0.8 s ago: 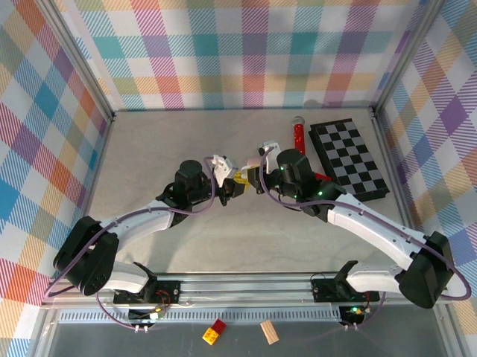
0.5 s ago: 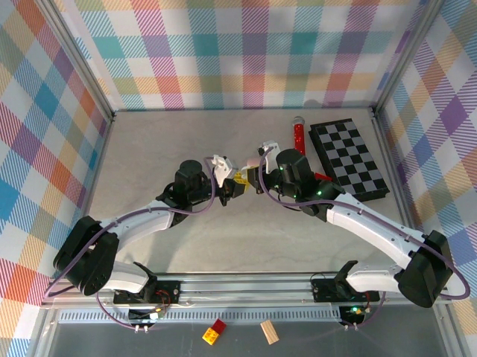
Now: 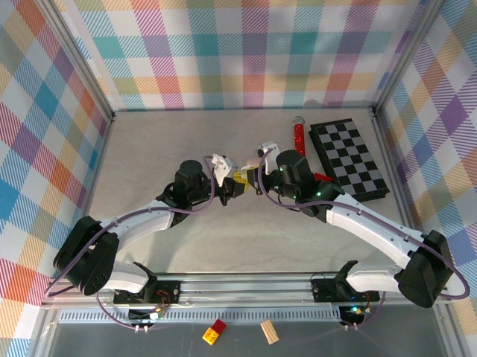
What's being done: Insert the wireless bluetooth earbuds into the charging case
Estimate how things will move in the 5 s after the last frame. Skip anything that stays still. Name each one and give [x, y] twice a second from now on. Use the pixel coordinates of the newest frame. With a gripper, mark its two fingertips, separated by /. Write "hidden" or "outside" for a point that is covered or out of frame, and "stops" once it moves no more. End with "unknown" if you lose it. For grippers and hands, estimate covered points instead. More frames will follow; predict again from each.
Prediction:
robot's right gripper: [248, 171]/[250, 170] [248, 172]/[250, 171] [246, 176]/[256, 172] [260, 171]/[270, 168] [254, 176]/[265, 173] [250, 177]/[261, 174] [251, 173]/[264, 170] [253, 167]/[260, 169] [252, 169]/[257, 170] [255, 168]/[260, 167] [257, 179]/[260, 176]

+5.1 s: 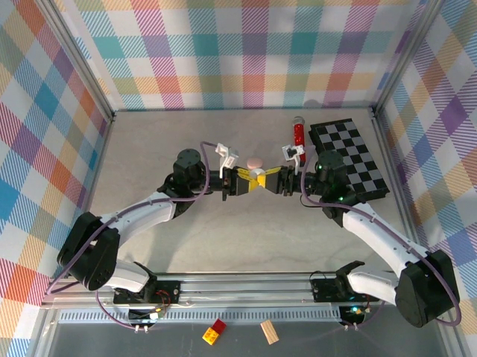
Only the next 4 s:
white round charging case: [256, 176] [257, 176] [266, 179] [268, 199] [269, 207] stops
robot's left gripper: [257, 180]/[258, 182] [256, 175]/[258, 185] [243, 174]/[252, 199] [243, 185]/[251, 210] [243, 187]/[251, 212] [220, 174]/[235, 193] [156, 174]/[183, 178] [155, 179]/[180, 180] [154, 177]/[179, 176]
robot's right gripper: [258, 179]/[260, 176] [259, 178]/[261, 176] [268, 177]/[270, 177] [268, 200]/[271, 201] [267, 204]/[273, 207] [276, 181]/[296, 182] [320, 168]/[347, 169] [314, 174]/[338, 175] [313, 172]/[337, 172]

